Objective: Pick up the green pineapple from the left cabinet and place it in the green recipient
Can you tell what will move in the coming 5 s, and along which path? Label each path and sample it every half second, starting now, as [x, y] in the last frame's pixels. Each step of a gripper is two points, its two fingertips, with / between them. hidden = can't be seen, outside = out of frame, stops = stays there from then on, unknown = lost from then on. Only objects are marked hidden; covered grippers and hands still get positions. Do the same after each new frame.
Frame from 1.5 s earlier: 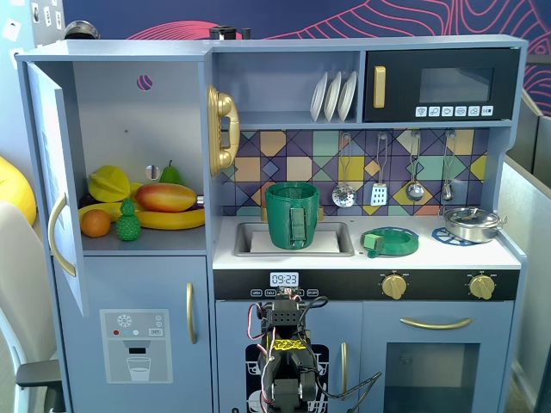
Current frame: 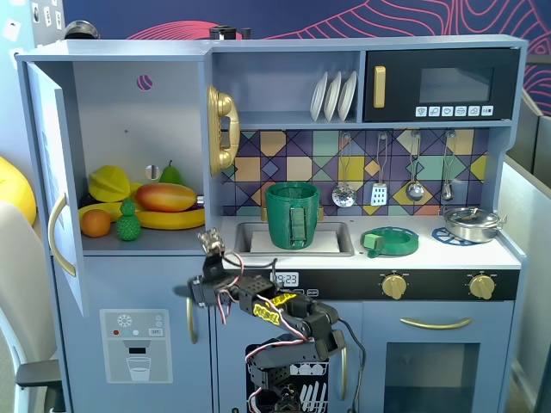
green toy pineapple: [128, 221] [128, 221] [128, 221] [128, 221] [128, 221] [128, 221] [132, 218] [140, 211] [149, 203] [183, 190] [255, 168]
gripper: [187, 272]/[180, 275] [177, 237]/[157, 244] [167, 216]/[142, 224] [158, 214]/[131, 223] [156, 213]/[126, 222] [149, 210]/[119, 220] [133, 210]/[103, 219] [128, 207]/[114, 213] [134, 202]/[128, 206] [176, 166]/[169, 170] [259, 147]/[251, 148]

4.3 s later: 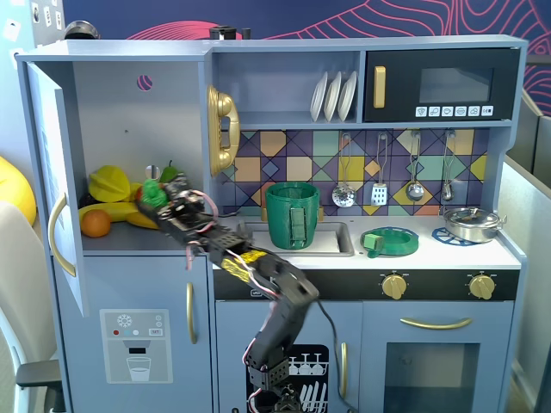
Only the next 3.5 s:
green toy pineapple: [154, 199] [226, 177] [276, 165] [295, 163] hidden hidden hidden hidden
gripper: [150, 178]/[143, 182] [233, 151]/[226, 154] [285, 144]/[277, 145] [312, 149]/[305, 150] [299, 152]/[292, 153] [298, 152]/[273, 153] [290, 152]/[261, 151] [286, 238]/[255, 239]

